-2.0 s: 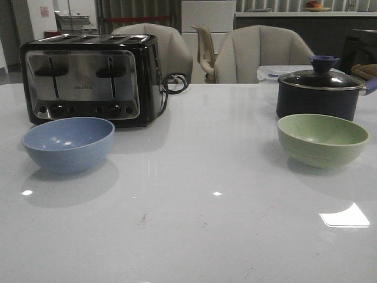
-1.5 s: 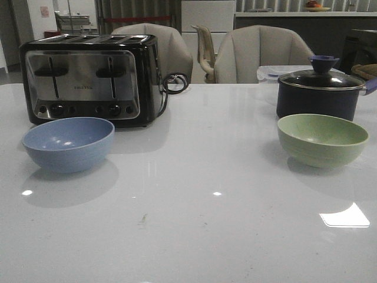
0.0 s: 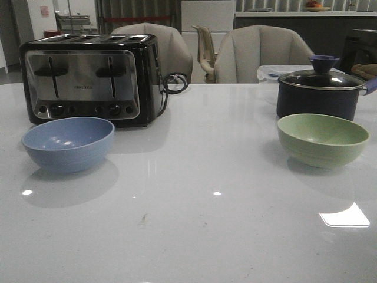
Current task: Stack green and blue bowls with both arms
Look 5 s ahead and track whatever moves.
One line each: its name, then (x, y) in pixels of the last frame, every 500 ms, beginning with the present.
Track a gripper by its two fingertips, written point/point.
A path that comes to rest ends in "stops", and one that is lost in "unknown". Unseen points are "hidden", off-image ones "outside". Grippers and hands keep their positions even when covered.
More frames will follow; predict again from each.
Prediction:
green bowl: (323, 140) (323, 140) (323, 140) (323, 140) (320, 140) (284, 133) (175, 148) (172, 171) (171, 181) stops
robot's right gripper: outside outside outside (354, 117)/outside (350, 144)/(367, 146) (332, 99)/(345, 99) (210, 137)/(221, 136) (200, 168)/(211, 165) (199, 160)/(224, 154) (267, 105)/(296, 99) (343, 93)/(372, 81)

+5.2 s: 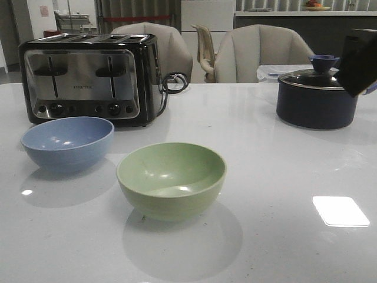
blue bowl: (68, 144) (68, 144) (68, 144) (66, 111) (153, 89) (174, 158) (173, 160) (171, 162) stops
robot's left gripper: outside (14, 130)/(48, 132) (37, 148)/(51, 148) (36, 108)/(44, 108) (119, 84)/(126, 84) (144, 144)/(151, 146) (135, 116)/(158, 121) outside outside outside outside
robot's right gripper: (342, 91)/(371, 80) (342, 91)/(371, 79) (342, 91)/(371, 79) (342, 92)/(371, 80) (342, 92)/(371, 80) (342, 92)/(371, 80) (342, 92)/(371, 80) (342, 92)/(371, 80) (342, 92)/(371, 80) (351, 88)/(363, 84) (351, 88)/(363, 84)

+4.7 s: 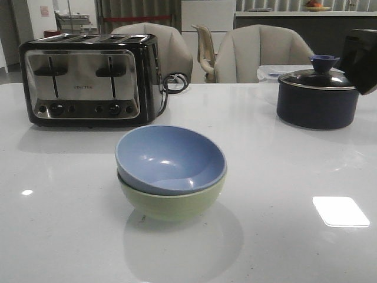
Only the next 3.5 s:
robot's right gripper: (351, 88)/(363, 84) (351, 88)/(363, 84) (351, 88)/(363, 84) (351, 88)/(363, 84) (352, 88)/(363, 84) outside outside outside

